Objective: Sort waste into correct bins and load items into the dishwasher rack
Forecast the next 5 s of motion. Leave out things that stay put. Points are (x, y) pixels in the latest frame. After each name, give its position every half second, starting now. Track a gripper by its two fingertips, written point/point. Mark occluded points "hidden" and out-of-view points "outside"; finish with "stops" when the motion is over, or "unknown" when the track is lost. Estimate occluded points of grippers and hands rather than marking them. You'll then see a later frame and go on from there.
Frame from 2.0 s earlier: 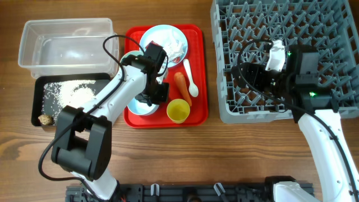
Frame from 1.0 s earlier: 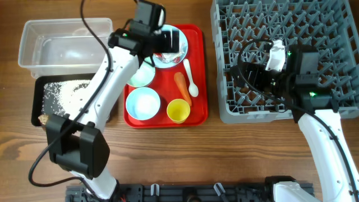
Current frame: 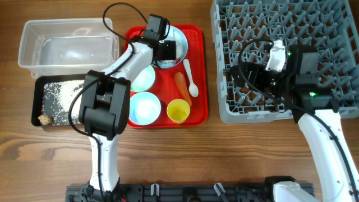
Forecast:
crumpled white napkin: (173, 49) hidden hidden (127, 9) hidden hidden (65, 61) stops
robot's left gripper: (154, 51)/(172, 51) (164, 48)/(164, 48) (151, 32)/(151, 32) (78, 21)/(84, 18) (70, 39)/(92, 24) (116, 30)/(140, 20) (148, 46)/(171, 42) (151, 43)/(173, 48) (154, 49)/(171, 56) (164, 52)/(164, 52) (153, 23)/(153, 23)

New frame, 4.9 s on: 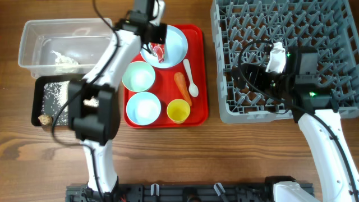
red snack wrapper: (158, 49) (158, 47) (158, 48) (161, 49) (169, 52) (169, 52) (169, 51) (162, 44) (146, 28) (107, 35) (82, 53)
robot's left gripper: (160, 31)/(160, 31) (138, 26)/(161, 26) (147, 39)/(168, 39) (149, 44)/(167, 44) (160, 45)/(160, 45) (158, 43)/(175, 50) (161, 46)/(175, 56) (169, 48)/(169, 49) (160, 43)/(160, 43) (85, 19)/(85, 19) (74, 49)/(98, 37)

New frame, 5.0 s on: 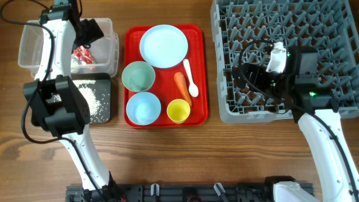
yellow cup: (178, 111) (178, 111) (178, 111) (178, 111) (183, 107) (181, 85) (196, 62) (210, 46) (218, 51) (231, 49) (241, 57)
robot's left gripper: (74, 49)/(98, 37) (110, 40)/(137, 35) (146, 62)/(169, 67) (163, 95)/(182, 100) (174, 104)/(174, 104) (171, 84)/(171, 84) (192, 44)/(192, 44) (204, 49)/(204, 49) (212, 55)/(212, 55) (212, 55)/(212, 55) (200, 54)/(206, 55)
robot's right gripper: (233, 71)/(256, 75) (233, 70)/(256, 74) (233, 70)/(257, 74) (235, 71)/(260, 75) (236, 71)/(260, 76) (228, 63)/(249, 65) (216, 65)/(230, 49) (212, 74)/(221, 45) (211, 69)/(216, 50) (221, 63)/(227, 47) (236, 56)/(244, 51)

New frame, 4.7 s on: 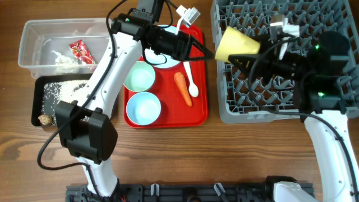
yellow cup: (237, 46) (243, 65) (248, 83) (251, 95) (255, 96) (255, 99) stops
robot's left gripper: (210, 56)/(212, 56) (188, 51)/(196, 53) (168, 48)/(176, 50) (166, 49)/(175, 51) (166, 49)/(174, 51) (165, 51)/(174, 53) (165, 51)/(174, 53) (174, 61)/(186, 62) (172, 76)/(190, 75) (169, 77)/(185, 77) (168, 81)/(184, 82)
robot's right gripper: (229, 59)/(235, 44) (240, 62)/(251, 64) (249, 78)/(269, 83) (244, 91)/(263, 95) (251, 90)/(270, 95) (248, 90)/(270, 97) (245, 80)/(269, 87) (244, 68)/(270, 75) stops

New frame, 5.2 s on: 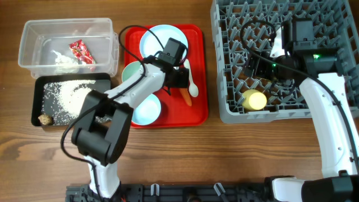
orange carrot: (183, 89) (179, 90) (174, 88) (155, 61) (127, 72) (100, 83) (72, 94) stops
robot's left gripper: (170, 80)/(186, 81) (178, 87)/(185, 88) (173, 84)/(180, 84) (150, 58)/(158, 58) (70, 75)/(75, 71) (66, 93)/(70, 89) (65, 98)/(76, 86) (57, 99)/(72, 84) (86, 62)/(108, 53) (129, 59)/(153, 58) (136, 64)/(157, 63)
robot's right gripper: (244, 67)/(270, 74) (244, 66)/(270, 73) (244, 66)/(270, 73) (244, 66)/(270, 73) (244, 66)/(270, 73) (244, 66)/(270, 73) (244, 66)/(270, 72) (244, 64)/(270, 71) (244, 64)/(270, 70) (242, 59)/(267, 66) (227, 46)/(250, 51)

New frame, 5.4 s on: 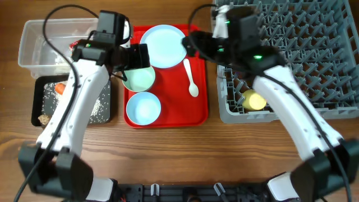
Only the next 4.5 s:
pale green bowl: (139, 76) (139, 76) (139, 76) (139, 76) (139, 76) (142, 74) (162, 33) (202, 24) (241, 14) (244, 17)
robot's left gripper: (124, 60)/(148, 57) (93, 56)/(118, 47) (77, 59)/(101, 45) (76, 60)/(102, 44) (78, 62)/(104, 46) (78, 62)/(104, 46) (78, 61)/(104, 45) stops
robot's right gripper: (180, 41)/(203, 44) (155, 55)/(172, 59) (153, 66)/(166, 70) (153, 71)/(162, 73) (154, 75)/(157, 75) (158, 73)/(158, 73) (184, 33)/(184, 33) outside (258, 3)/(258, 3) (250, 12)/(250, 12)

